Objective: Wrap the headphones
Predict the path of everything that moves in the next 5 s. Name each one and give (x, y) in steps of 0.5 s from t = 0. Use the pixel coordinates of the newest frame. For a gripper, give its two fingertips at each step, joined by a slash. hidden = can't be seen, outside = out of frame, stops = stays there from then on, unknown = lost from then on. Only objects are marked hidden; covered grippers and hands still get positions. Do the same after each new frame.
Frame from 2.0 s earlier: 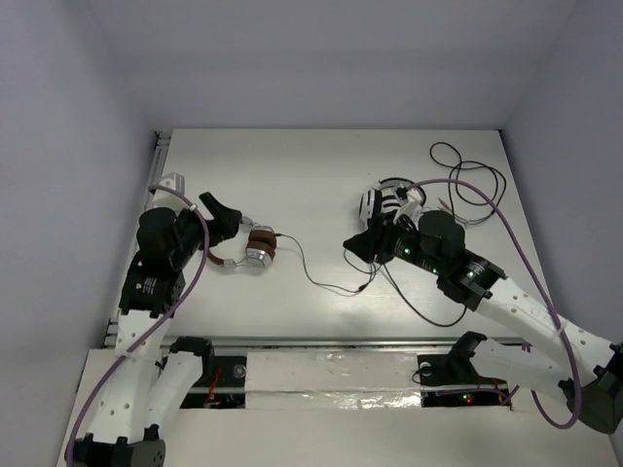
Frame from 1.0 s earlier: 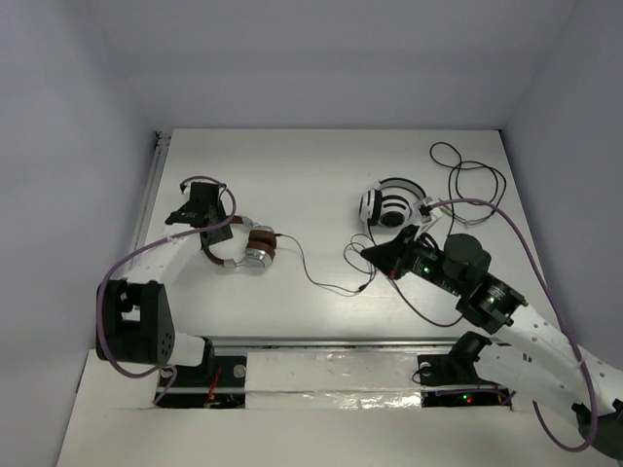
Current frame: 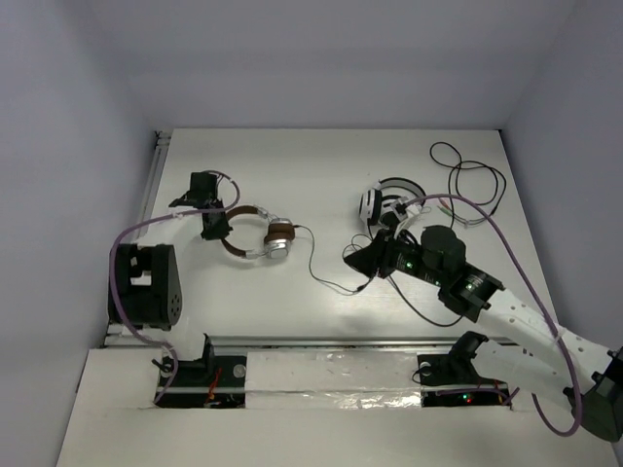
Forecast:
brown and silver headphones: (260, 233) (274, 185) (283, 167) (285, 161) (280, 154) (281, 170) (271, 171) (283, 191) (296, 217) (289, 189) (287, 174)
robot's left gripper: (222, 236)/(225, 235) (232, 183)/(235, 182) (242, 161)/(245, 160) (244, 152)/(247, 151) (240, 140)/(243, 139) (251, 199)/(253, 197) (247, 183)/(247, 181) (242, 203)/(244, 201) (254, 238)/(257, 237) (235, 176)/(238, 175) (244, 174)/(247, 173)
robot's right gripper: (343, 259)/(350, 255) (324, 235)/(340, 223) (331, 226)/(349, 218) (318, 223)/(330, 218) (324, 224)/(324, 224) (325, 199)/(325, 199) (279, 270)/(279, 270) (283, 293)/(283, 293) (308, 299)/(308, 299) (327, 316)/(327, 316) (343, 284)/(343, 284)

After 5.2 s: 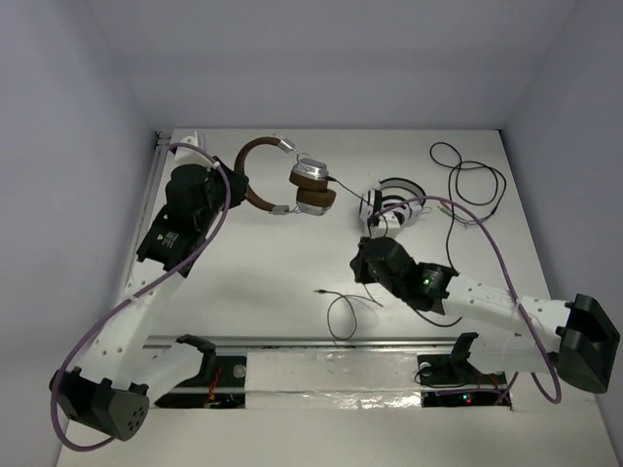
brown and silver headphones: (288, 179) (240, 172) (256, 187) (280, 216) (311, 245) (338, 268) (349, 270) (345, 250) (338, 221) (325, 190) (305, 170)
robot's left gripper: (242, 178)/(245, 177) (200, 180)/(203, 178) (212, 203)/(214, 200) (243, 224)/(245, 223) (298, 263)/(300, 263) (325, 260)/(327, 260) (325, 238)/(327, 239) (320, 221)/(322, 222) (303, 196)/(305, 196) (281, 177)/(284, 176) (258, 171)/(260, 170)
robot's right gripper: (351, 262)/(351, 262) (345, 260)/(345, 260) (347, 244)/(347, 244) (376, 190)/(376, 190) (353, 181)/(353, 181) (351, 199)/(351, 199) (347, 210)/(347, 210) (329, 231)/(333, 229) (320, 247)/(324, 245) (317, 270)/(317, 270) (304, 303)/(304, 303)

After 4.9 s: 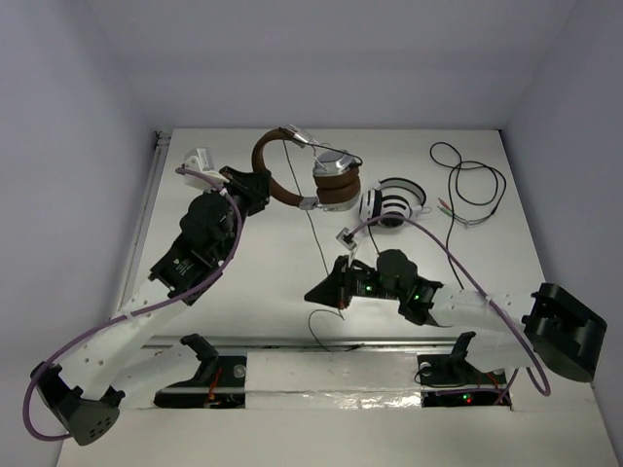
brown and silver headphones: (311, 171) (295, 182) (302, 215) (319, 256) (328, 279) (330, 278) (335, 264) (339, 243) (343, 218) (342, 200) (335, 180)
robot's left gripper: (264, 171)/(267, 170) (247, 188)/(250, 186) (257, 222)/(260, 220) (271, 251)/(275, 251) (282, 260)/(285, 260) (286, 255)/(289, 256) (291, 237)/(294, 238) (295, 217)/(298, 218) (298, 193)/(301, 193) (293, 176)/(297, 176) (286, 165)/(289, 165)
robot's right gripper: (304, 298)/(304, 298) (305, 314)/(305, 314) (310, 302)/(310, 302) (348, 267)/(348, 267) (372, 240)/(373, 239) (379, 235)/(380, 235) (360, 240)/(361, 240) (343, 239)/(348, 237) (331, 243)/(335, 241) (331, 249)/(335, 247) (336, 253)/(336, 253)

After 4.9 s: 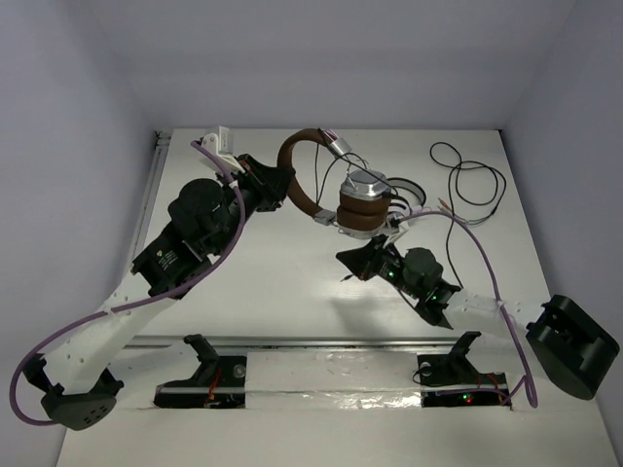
brown and silver headphones: (340, 186) (314, 160) (310, 216) (318, 255) (330, 275) (339, 289) (338, 290) (332, 283) (311, 252) (306, 246) (305, 244)
robot's left gripper: (289, 168)/(292, 168) (267, 166)/(270, 164) (262, 209)/(265, 207) (282, 254)/(285, 254) (292, 279)/(295, 279) (298, 285)/(301, 285) (296, 285)/(299, 284) (288, 281)/(292, 281) (268, 257)/(271, 256) (262, 247)/(270, 245) (246, 223)/(272, 212)
robot's right gripper: (337, 252)/(337, 252) (311, 282)/(311, 282) (287, 321)/(287, 321) (292, 278)/(292, 278) (320, 241)/(320, 241) (335, 221)/(342, 224) (339, 212)/(355, 221) (352, 208)/(352, 208) (389, 212)/(390, 213) (384, 223)/(402, 227) (407, 213)/(432, 221)

